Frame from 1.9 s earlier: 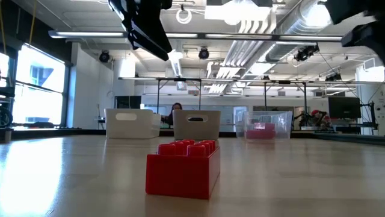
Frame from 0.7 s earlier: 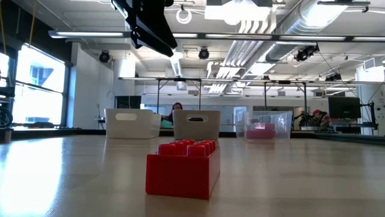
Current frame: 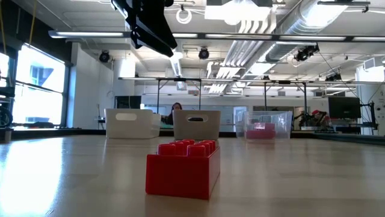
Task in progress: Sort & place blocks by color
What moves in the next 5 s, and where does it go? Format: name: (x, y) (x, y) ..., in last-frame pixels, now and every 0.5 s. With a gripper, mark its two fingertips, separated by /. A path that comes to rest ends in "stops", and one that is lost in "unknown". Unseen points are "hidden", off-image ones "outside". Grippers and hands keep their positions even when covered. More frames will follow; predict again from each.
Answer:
robot's left gripper: (173, 55)/(176, 48) (176, 53)/(177, 46) (191, 38)/(191, 32) (201, 20)/(200, 9) (208, 7)/outside (211, 2)/(205, 2) outside outside outside outside outside
robot's right gripper: outside outside outside/(381, 87) (290, 41)/(290, 44) (248, 9)/(249, 15) outside outside outside outside outside outside

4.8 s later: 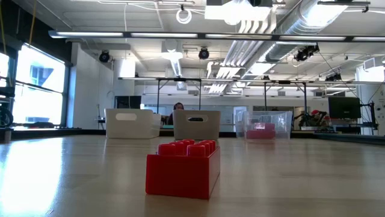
yellow toy brick: hidden hidden (179, 52) (160, 76) (149, 95) hidden hidden hidden hidden hidden hidden
robot's left gripper: outside outside/(208, 3) (179, 53)/(179, 57) (158, 77)/(159, 80) (146, 98)/(148, 100) (137, 104)/(142, 107) (136, 108)/(143, 108) (142, 85)/(149, 81) (143, 57)/(149, 47) stops
robot's right gripper: outside outside outside outside/(215, 11) (200, 1)/(196, 23) (200, 33)/(185, 50) (211, 67)/(184, 75) (208, 42)/(174, 47) (214, 21)/(166, 29) (209, 106)/(155, 102) (222, 146)/(167, 137)

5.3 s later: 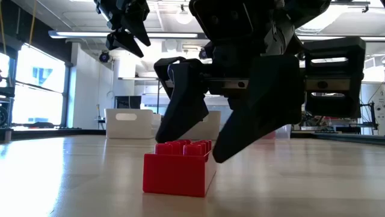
red toy brick: (180, 168) (175, 165) (170, 154) (175, 112) (205, 80) (245, 78) (263, 102) (265, 111) (265, 122) (266, 133) (266, 133)
robot's left gripper: (143, 56)/(149, 47) (143, 56)/(149, 47) (144, 56)/(149, 47) (144, 56)/(148, 47) (145, 55)/(148, 47) (146, 52)/(148, 43) (146, 51)/(147, 42) (155, 58)/(155, 47) (151, 63)/(151, 52) (133, 47)/(130, 34) (117, 53)/(110, 39)
robot's right gripper: (216, 153)/(165, 141) (221, 174)/(175, 162) (195, 162)/(177, 161) (178, 111)/(176, 112) (206, 78)/(209, 76) (246, 79)/(250, 76) (262, 103)/(267, 101) (262, 111)/(268, 110) (259, 110)/(268, 109) (247, 84)/(255, 87) (247, 44)/(253, 49)

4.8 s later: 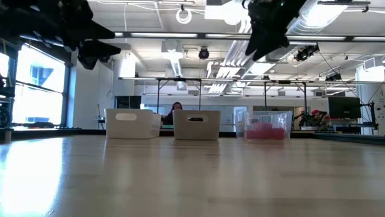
robot's left gripper: (122, 50)/(117, 36) (111, 57)/(104, 45) (109, 52)/(101, 40) (108, 49)/(99, 40) (105, 48)/(93, 38) (109, 58)/(101, 54) (110, 62)/(104, 58) stops
robot's right gripper: (246, 58)/(252, 62) (262, 53)/(267, 59) (279, 43)/(279, 55) (294, 39)/(289, 52) (296, 50)/(290, 61) (293, 46)/(293, 55) (298, 47)/(298, 54) stops

